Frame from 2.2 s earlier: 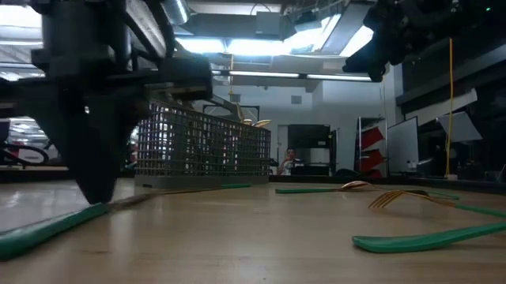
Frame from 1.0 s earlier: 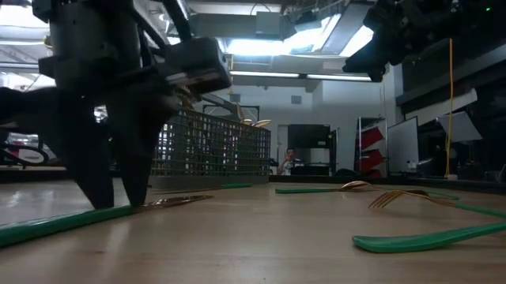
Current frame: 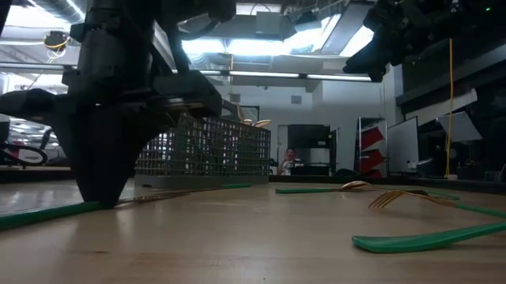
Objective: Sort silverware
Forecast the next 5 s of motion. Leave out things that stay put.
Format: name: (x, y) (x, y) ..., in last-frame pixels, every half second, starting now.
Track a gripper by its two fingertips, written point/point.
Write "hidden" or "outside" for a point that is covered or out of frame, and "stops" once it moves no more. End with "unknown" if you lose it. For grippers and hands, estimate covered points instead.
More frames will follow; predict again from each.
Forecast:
gold knife with green handle: (89, 208) (93, 207) (90, 207) (92, 207) (108, 210) (158, 208) (232, 194) (291, 175) (320, 148) (337, 117) (328, 86)
robot's left gripper: (92, 215)/(101, 216) (94, 216)/(116, 217) (102, 216)/(105, 216) (114, 209)/(120, 209) (135, 206)/(142, 205) (189, 196)/(196, 194) (240, 178)/(247, 175) (286, 159)/(291, 156) (313, 139)/(317, 136) (333, 112)/(336, 109) (325, 84)/(327, 81)
robot's right gripper: (345, 64)/(342, 71) (345, 64)/(342, 71) (345, 64)/(342, 71) (345, 64)/(342, 71) (345, 64)/(342, 71) (345, 64)/(342, 71) (345, 64)/(342, 71) (345, 64)/(342, 71) (343, 70)/(341, 75) (344, 66)/(344, 71) (351, 30)/(351, 35)

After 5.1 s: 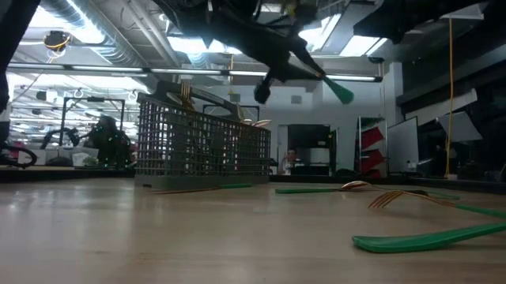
gold knife with green handle: (326, 80) (286, 64) (272, 74) (258, 83) (260, 89) (262, 94) (259, 103) (255, 109) (255, 121) (259, 126) (263, 131)
robot's left gripper: (320, 76)/(322, 73) (282, 62)/(284, 60) (253, 76)/(255, 75) (253, 83)/(255, 82) (260, 88)/(261, 88) (259, 96)/(261, 95) (257, 108)/(259, 108) (252, 116)/(254, 115) (250, 116)/(256, 114) (251, 89)/(260, 84) (243, 61)/(251, 54)
robot's right gripper: (353, 29)/(353, 34) (353, 31)/(354, 35) (353, 31)/(354, 35) (353, 31)/(353, 35) (353, 31)/(353, 35) (353, 31)/(353, 35) (353, 31)/(353, 35) (353, 31)/(353, 35) (353, 31)/(353, 35) (350, 38)/(352, 43) (350, 101)/(354, 108)

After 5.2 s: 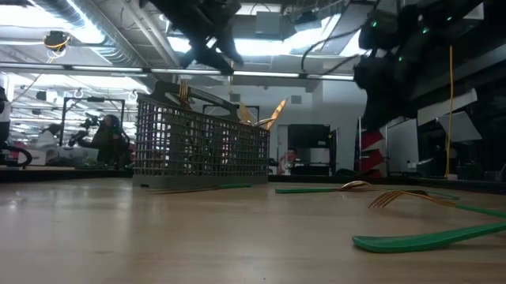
gold spoon with green handle: (399, 190) (399, 190) (399, 190) (393, 180) (376, 154) (359, 129) (301, 51) (249, 59) (234, 84) (232, 92) (235, 105)
robot's left gripper: (234, 72)/(242, 65) (226, 81)/(234, 74) (226, 81)/(234, 74) (226, 81)/(234, 74) (226, 80)/(234, 74) (206, 48)/(213, 40) (191, 41)/(197, 33) stops
robot's right gripper: (362, 129)/(367, 134) (369, 151)/(373, 155) (368, 174)/(372, 175) (370, 196)/(374, 195) (369, 193)/(371, 193) (333, 124)/(333, 125) (280, 30)/(280, 31) (240, 49)/(240, 49) (227, 85)/(228, 85) (226, 94)/(230, 95) (230, 102)/(234, 104)

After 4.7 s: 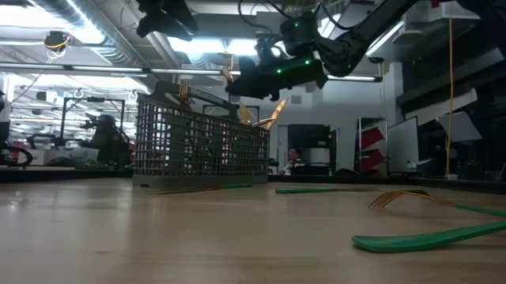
gold spoon with green handle: (232, 94) (238, 113) (240, 125) (240, 138) stops
robot's left gripper: (191, 41)/(197, 32) (191, 41)/(197, 32) (191, 41)/(198, 32) (191, 41)/(197, 33) (195, 34)/(201, 24) (220, 38)/(227, 25) (284, 36)/(291, 19) (305, 58)/(314, 43) (298, 59)/(307, 40) (339, 33)/(349, 0) (432, 86)/(462, 45)
robot's right gripper: (227, 89)/(231, 91) (233, 114)/(237, 115) (234, 117)/(239, 119) (237, 116)/(246, 120) (255, 87)/(263, 93) (300, 74)/(305, 81) (338, 51)/(339, 59) (368, 82)/(365, 89) (431, 128)/(429, 142) (413, 136)/(411, 149) (399, 132)/(399, 146)

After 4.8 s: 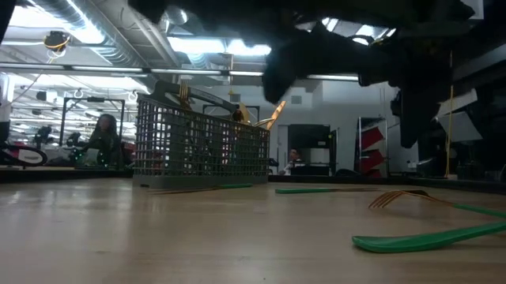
gold spoon with green handle: (470, 233) (470, 233) (470, 233) (464, 228) (457, 222) (448, 174) (413, 104) (336, 56) (264, 59) (254, 74) (252, 75)
robot's left gripper: (387, 58)/(406, 18) outside (486, 180)/outside (479, 215)/outside (485, 254)/(499, 259) (484, 223)/(486, 224) (465, 82)/(467, 81) (336, 38)/(336, 38) (265, 61)/(265, 61) (252, 78)/(252, 78) (250, 76)/(250, 76)
robot's right gripper: (405, 134)/(404, 147) (396, 131)/(396, 144) (394, 132)/(392, 145) (408, 124)/(404, 141) (415, 120)/(410, 139) (410, 110)/(404, 131) (379, 50)/(373, 69) outside/(367, 4) outside (347, 17)/(355, 21) (297, 57)/(307, 65)

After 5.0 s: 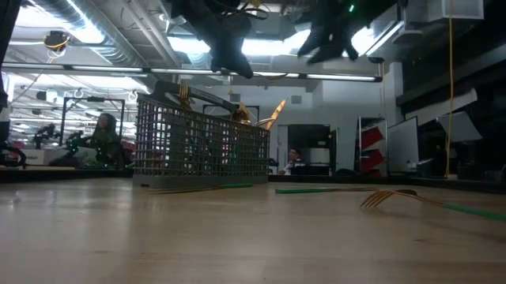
gold spoon with green handle: (252, 75) (254, 76) (257, 77) (253, 94) (249, 111) (242, 128) (235, 140) stops
robot's left gripper: (250, 76)/(250, 76) (251, 73)/(251, 73) (258, 81)/(258, 81) (252, 95)/(252, 95) (250, 119)/(250, 119) (248, 124)/(248, 124) (247, 122)/(249, 122) (239, 70)/(241, 68) (208, 46)/(209, 43) outside (218, 1)/outside
robot's right gripper: (297, 57)/(307, 65) (286, 86)/(297, 92) (273, 67)/(282, 77) (279, 74)/(288, 82) (287, 70)/(296, 78) (288, 73)/(297, 81) (287, 73)/(295, 81) (297, 60)/(303, 74) (336, 46)/(346, 69) (403, 61)/(413, 86) (405, 129)/(430, 152)

